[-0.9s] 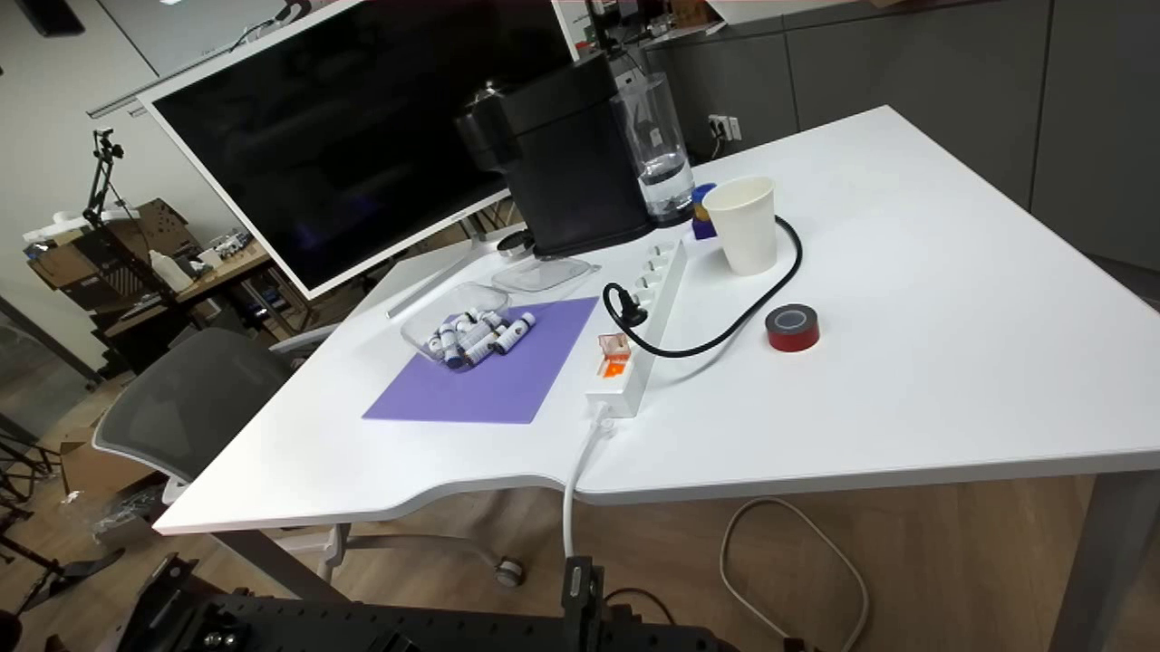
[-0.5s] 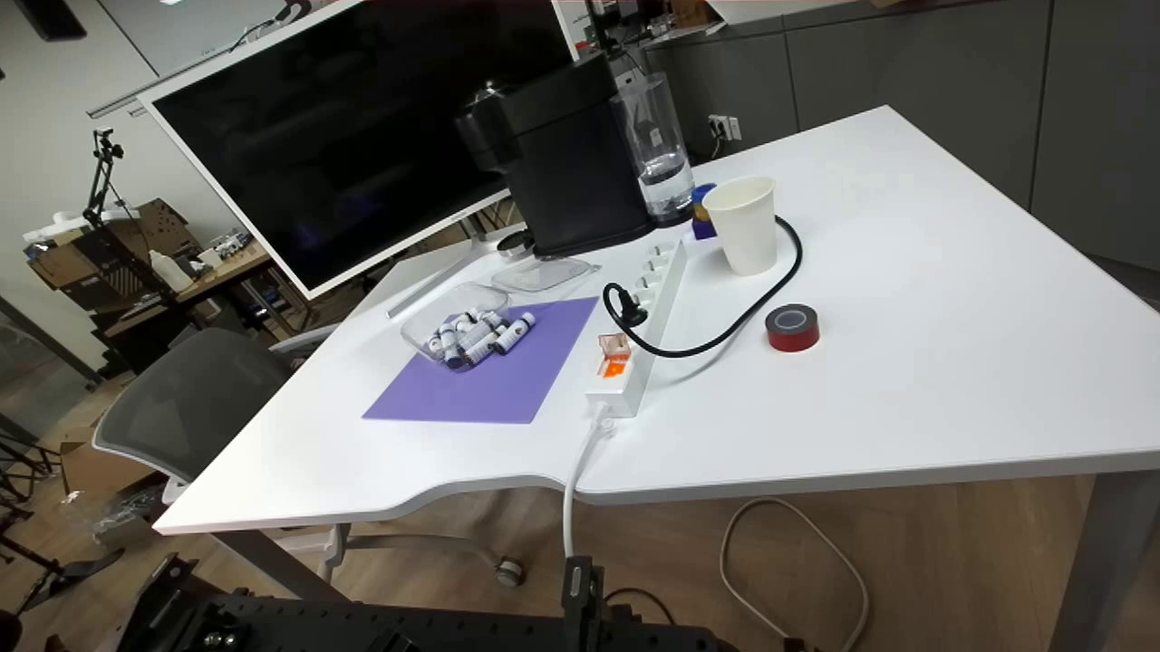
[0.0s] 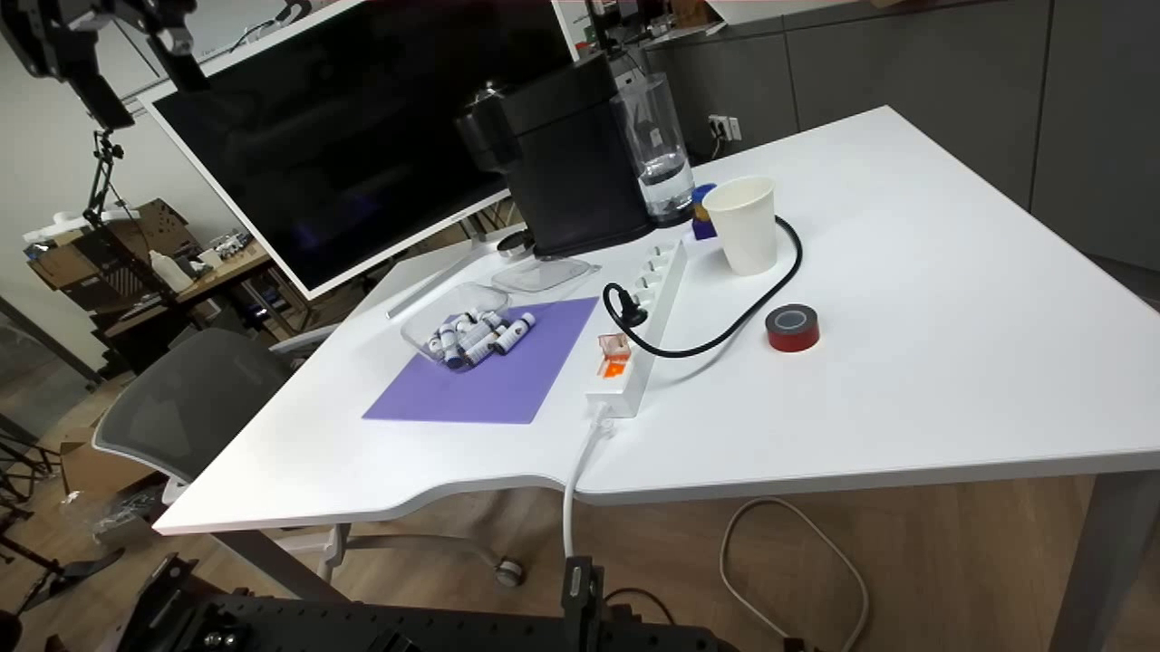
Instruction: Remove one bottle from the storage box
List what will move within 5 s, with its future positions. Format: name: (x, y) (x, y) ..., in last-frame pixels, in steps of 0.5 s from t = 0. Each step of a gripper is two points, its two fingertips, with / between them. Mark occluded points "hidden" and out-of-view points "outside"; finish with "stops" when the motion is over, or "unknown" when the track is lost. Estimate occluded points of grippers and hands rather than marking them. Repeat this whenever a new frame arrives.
gripper: (193, 93)/(122, 124) (189, 86)/(118, 117) (191, 88)/(119, 119) (291, 92)/(227, 128) (380, 189)/(318, 220) (421, 231)/(362, 258) (440, 243)/(383, 271) (463, 291)/(412, 320) (459, 299)/(412, 326) (467, 304)/(420, 329) (471, 322)/(439, 336)

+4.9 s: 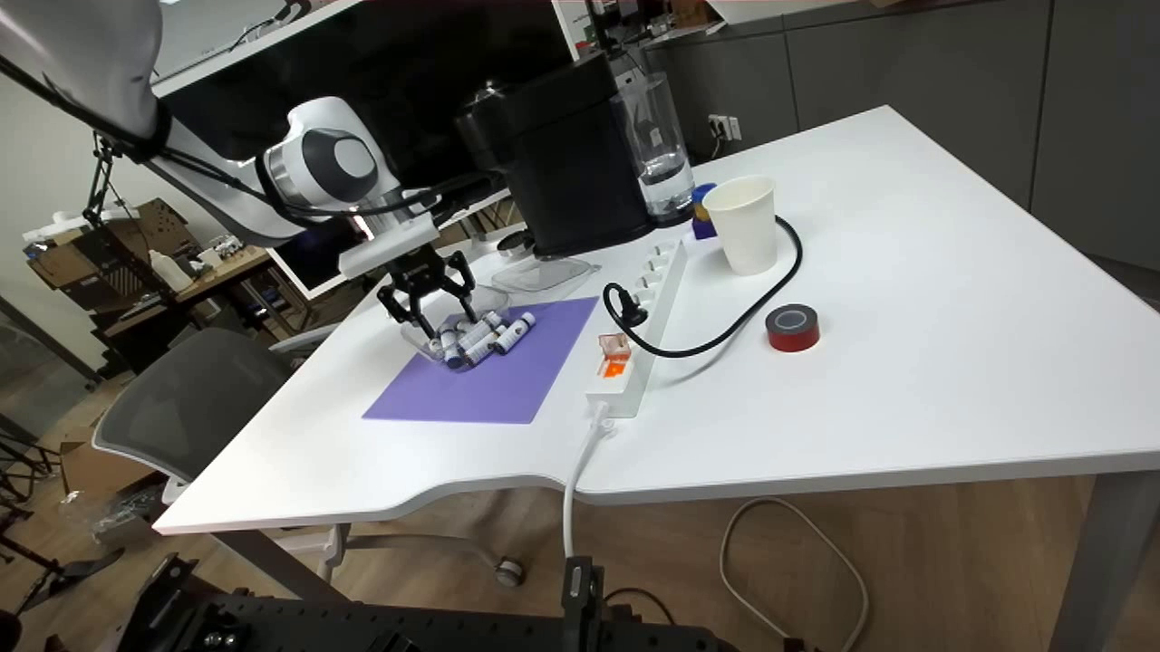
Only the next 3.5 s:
small white bottle with dark cap: (451, 344) (451, 344) (457, 328) (464, 312) (473, 302) (501, 334) (529, 355) (529, 355)
gripper: (472, 316)/(433, 334) (460, 329)/(446, 336) (446, 309)/(433, 315) (449, 269)/(434, 275) (490, 281)/(475, 284) (517, 317)/(501, 319) (540, 324)/(510, 328) (535, 310)/(481, 316)

